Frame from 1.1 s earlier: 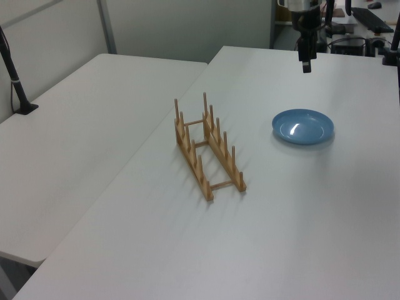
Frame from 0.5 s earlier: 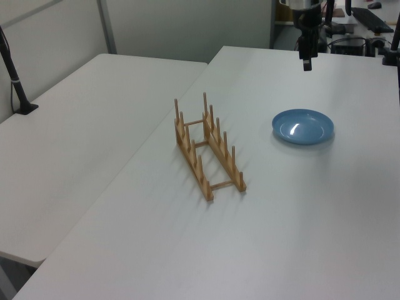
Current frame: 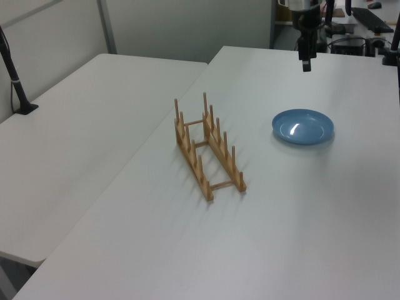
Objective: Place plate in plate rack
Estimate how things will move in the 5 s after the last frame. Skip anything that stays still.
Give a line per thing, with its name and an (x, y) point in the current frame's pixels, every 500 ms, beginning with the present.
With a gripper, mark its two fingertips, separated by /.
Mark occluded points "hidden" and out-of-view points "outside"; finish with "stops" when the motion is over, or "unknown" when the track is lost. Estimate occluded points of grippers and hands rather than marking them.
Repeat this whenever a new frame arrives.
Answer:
blue plate: (303, 127) (303, 127) (303, 127) (303, 127) (303, 127) (298, 128) (291, 129) (288, 116) (281, 74) (263, 54) (227, 81)
gripper: (312, 59)/(307, 72) (311, 66)/(308, 76) (309, 82)/(304, 90) (306, 91)/(303, 98) (301, 101)/(299, 107) (297, 110)/(296, 112) (292, 115)/(292, 116) (291, 104)/(291, 104) (281, 49)/(281, 50) (267, 23)/(267, 24) (228, 51)/(228, 53)

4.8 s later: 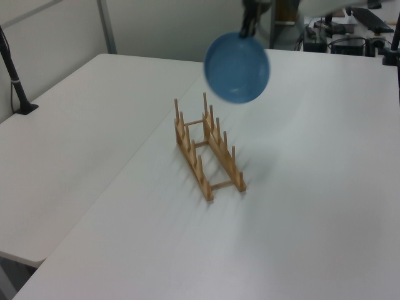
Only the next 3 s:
blue plate: (237, 67) (214, 98) (211, 114) (211, 131) (212, 141) stops
gripper: (243, 35)/(242, 36) (221, 62)/(221, 64) (215, 75)/(215, 77) (215, 85)/(213, 99) (220, 87)/(213, 115) (248, 89)/(235, 105) (294, 57)/(283, 69)

